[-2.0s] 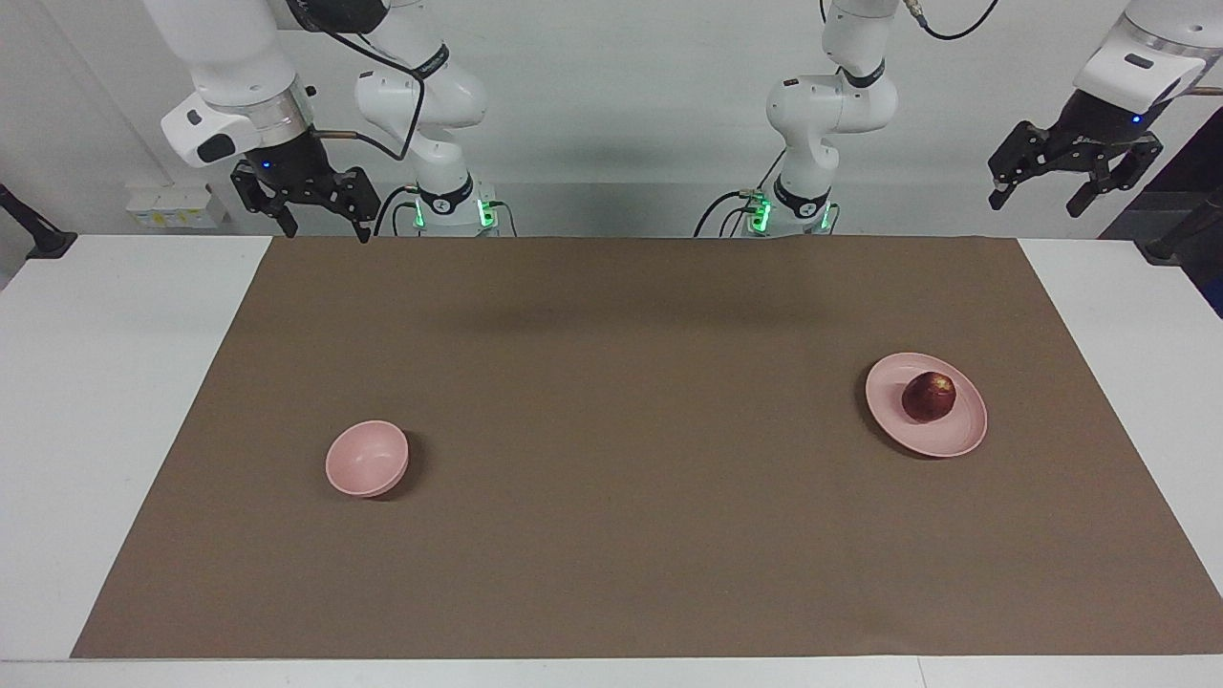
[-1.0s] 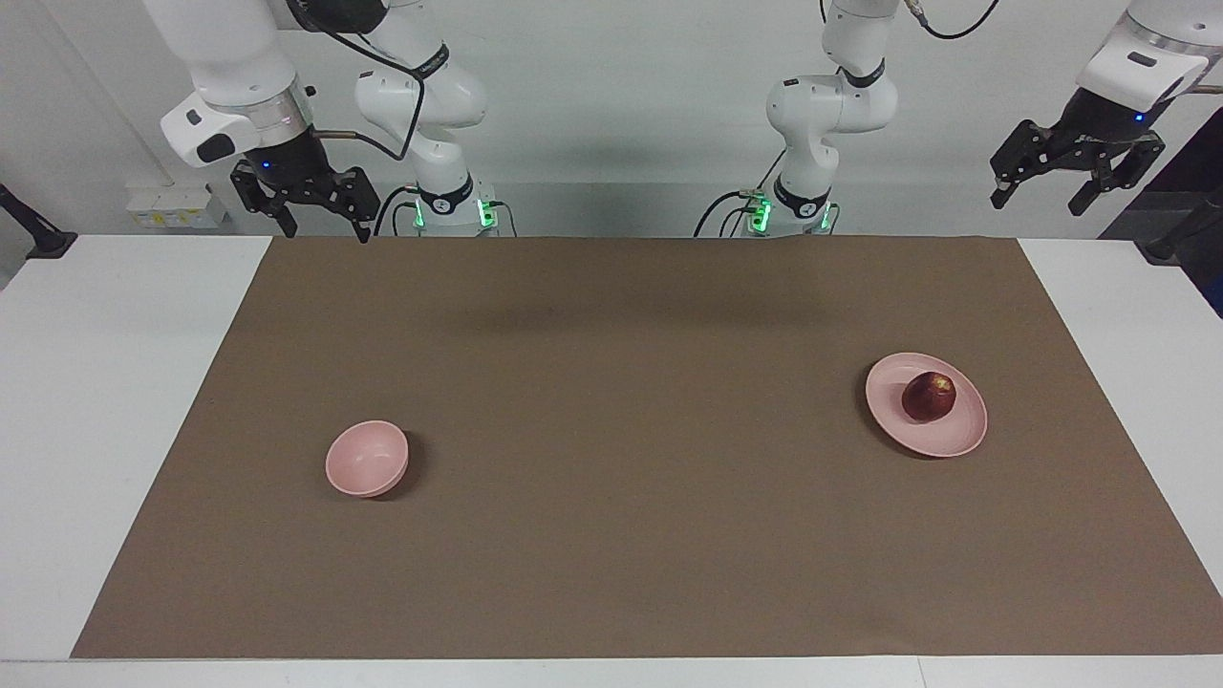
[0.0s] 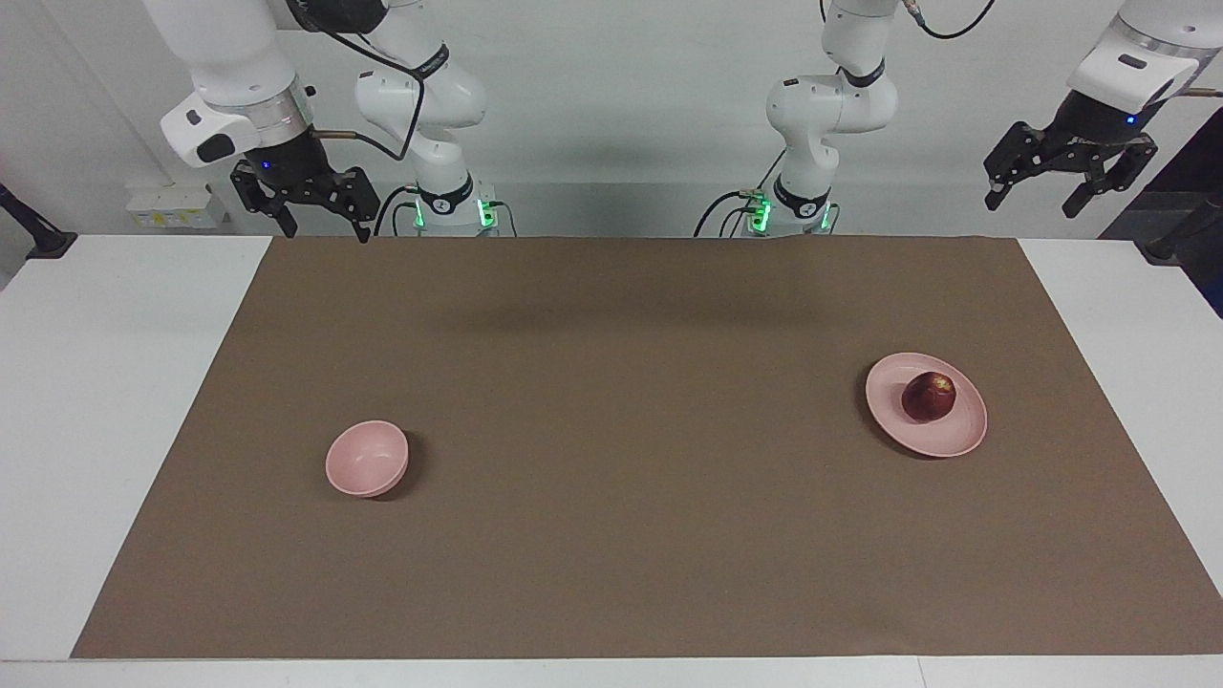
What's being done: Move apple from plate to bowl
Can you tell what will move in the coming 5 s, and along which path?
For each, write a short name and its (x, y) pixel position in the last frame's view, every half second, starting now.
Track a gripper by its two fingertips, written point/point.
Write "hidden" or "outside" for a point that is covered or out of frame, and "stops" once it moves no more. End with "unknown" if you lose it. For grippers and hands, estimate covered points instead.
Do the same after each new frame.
red apple: (929, 396) (929, 396) (929, 396) (929, 396) (929, 396) (929, 396) (932, 397) (940, 388) (889, 359) (747, 340) (679, 323)
robot's left gripper: (996, 204)/(1068, 210) (979, 257)/(1048, 262) (951, 319)/(1013, 325) (925, 359)/(982, 364) (912, 392)/(966, 396) (907, 402)/(961, 405) (911, 410)/(954, 412) (922, 397)/(969, 401) (860, 366)/(902, 373) (733, 346)/(767, 357) (664, 325)/(693, 342)
robot's right gripper: (294, 232)/(362, 237) (294, 232)/(362, 237) (294, 232)/(362, 237) (294, 232)/(362, 237) (288, 231)/(356, 236) (303, 229)/(365, 237) (362, 237)/(405, 252) (452, 256)/(479, 279) (546, 257)/(562, 290) (593, 267)/(598, 309) (621, 288)/(624, 334)

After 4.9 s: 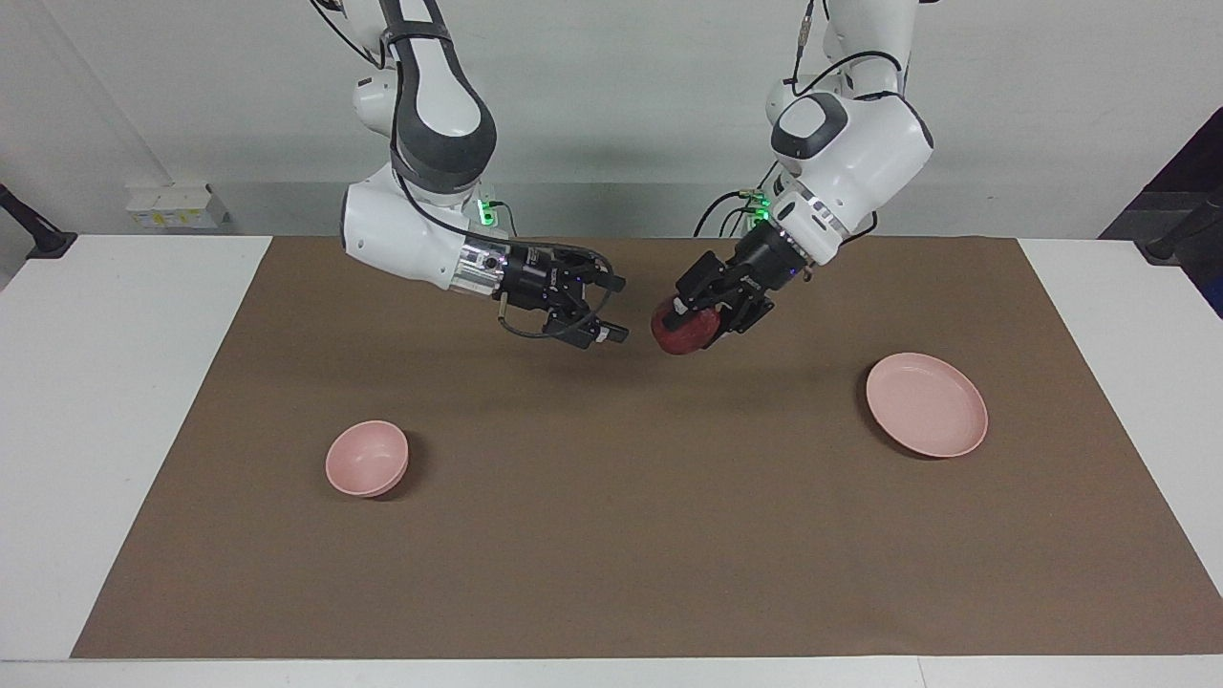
red apple: (682, 325) (659, 313) (640, 303) (625, 289) (622, 289) (597, 296) (540, 324) (434, 389) (351, 416) (354, 440) (356, 456)
robot's left gripper: (669, 328)/(698, 344) (640, 313)/(669, 332) (613, 299)/(643, 320) (602, 291)/(632, 313) (603, 286)/(640, 314) (618, 288)/(659, 315) (722, 326)/(773, 339) (828, 349)/(885, 361) (876, 353)/(938, 362) (965, 293)/(1036, 300) (992, 220)/(1067, 228)
robot's right gripper: (621, 288)/(623, 334) (620, 289)/(622, 334) (627, 284)/(631, 329) (625, 280)/(633, 316) (624, 278)/(633, 314) (605, 289)/(612, 324) (503, 339)/(508, 370) (423, 387)/(441, 416) (339, 412)/(372, 437) (337, 442)/(374, 463) (322, 457)/(362, 480)

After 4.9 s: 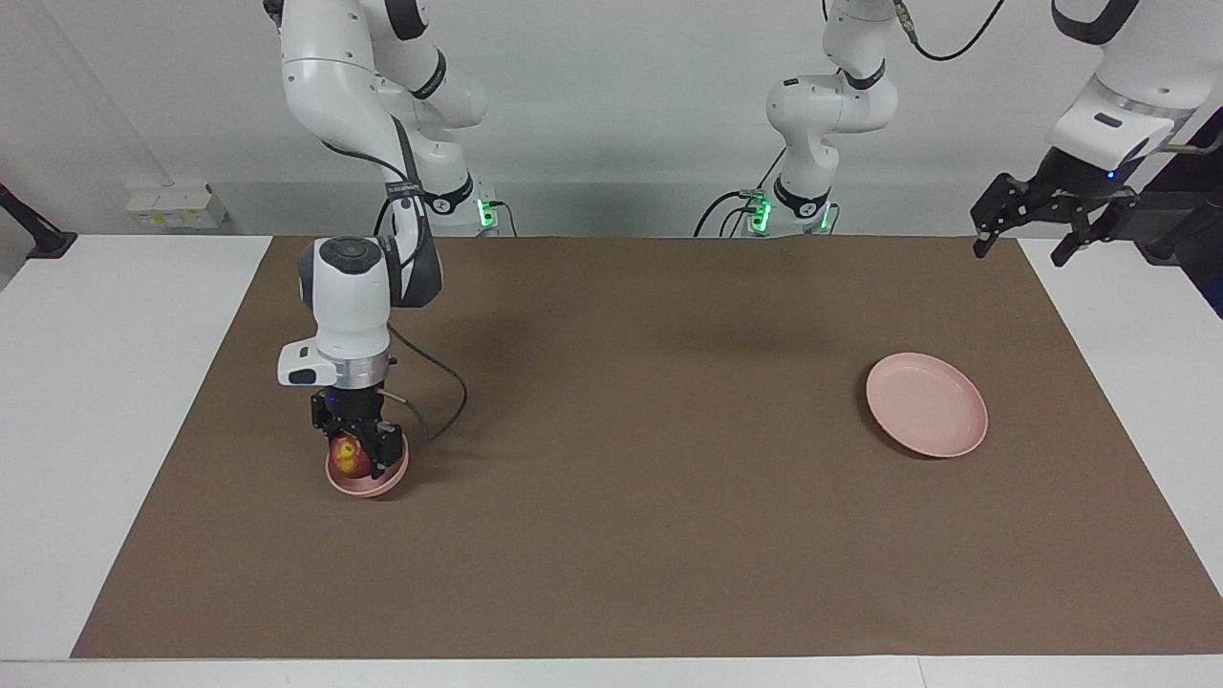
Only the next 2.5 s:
robot's left gripper: (991, 225)/(1066, 233) (992, 217)/(1066, 225) (985, 210)/(1058, 219) (975, 205)/(1044, 211) stops
robot's right gripper: (325, 458)/(364, 479) (328, 448)/(376, 474) (336, 404)/(388, 428) (286, 345)/(353, 355) (282, 255)/(351, 264) (286, 234)/(352, 243)

